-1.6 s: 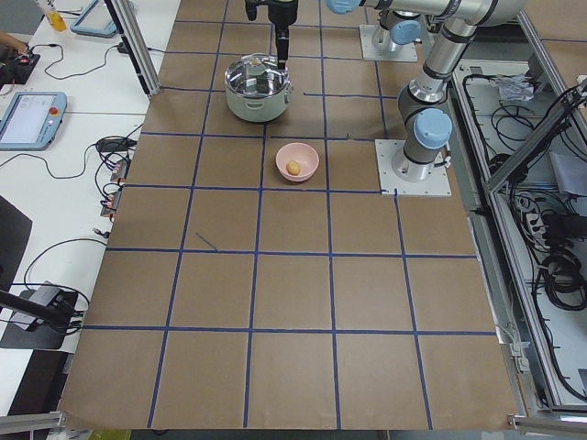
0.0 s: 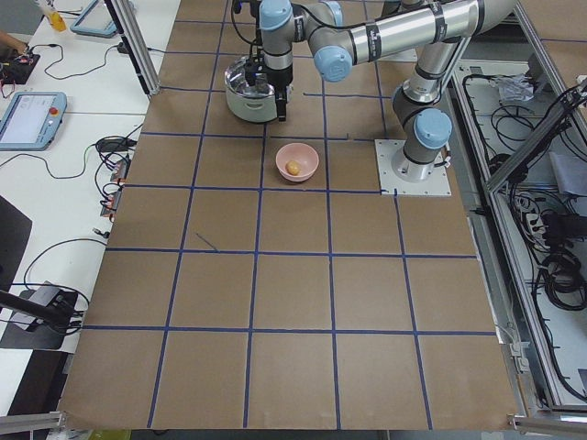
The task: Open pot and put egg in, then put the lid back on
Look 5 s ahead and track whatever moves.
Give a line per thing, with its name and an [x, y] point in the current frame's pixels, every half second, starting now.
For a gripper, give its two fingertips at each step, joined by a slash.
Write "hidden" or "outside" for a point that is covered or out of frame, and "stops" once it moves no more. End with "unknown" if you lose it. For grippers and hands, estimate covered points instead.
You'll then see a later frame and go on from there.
glass pot lid: [257, 75] [257, 75] [257, 75] [262, 61] [267, 47] [271, 34] [271, 22] [272, 11] [273, 0] stops
robot's left gripper: [283, 120]/[282, 100] [289, 147]/[289, 126] [293, 161]/[293, 140] [297, 164]/[299, 144] [300, 167]/[304, 148] [298, 169]/[305, 150] [295, 172]/[304, 154] [296, 176]/[305, 158] [295, 178]/[305, 161] [298, 179]/[308, 162] [299, 181]/[309, 164]
robot's right gripper: [261, 51]/[263, 37] [258, 71]/[259, 57] [257, 72]/[258, 58] [257, 72]/[258, 63] [261, 62]/[262, 54] [272, 15]/[273, 7] outside stops

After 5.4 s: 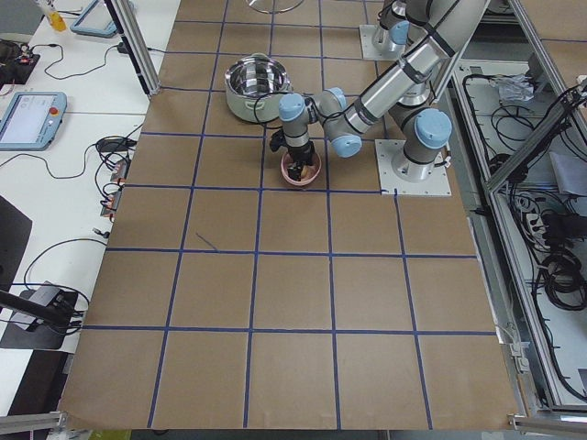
brown egg: [303, 172] [304, 171] [305, 171] [304, 171] [300, 169] [295, 167] [286, 150] [274, 124] [266, 105] [258, 85] [260, 83]
robot's left gripper: [300, 183]/[310, 166] [298, 182]/[308, 166] [298, 181]/[306, 166] [300, 179]/[305, 170] [300, 179]/[305, 170] [295, 178]/[300, 169] [283, 163]/[287, 153] [267, 121]/[269, 111] [255, 95]/[256, 86] stops

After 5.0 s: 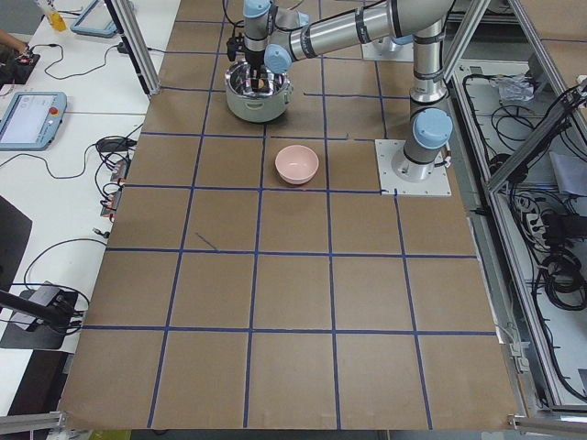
glass pot lid: [275, 0] [272, 3] [262, 22] [252, 42] [253, 56] [256, 69] [256, 72] stops
robot's left gripper: [255, 91]/[256, 83] [250, 89]/[252, 73] [253, 90]/[255, 72] [279, 80]/[282, 62] [286, 71]/[289, 53] stops
robot's right gripper: outside outside outside [256, 34]/[258, 27] [256, 57]/[258, 49] [258, 66]/[259, 58] [259, 67]/[259, 59] [259, 69]/[259, 61] [258, 70]/[258, 62] [258, 70]/[258, 62] [257, 68]/[257, 54]

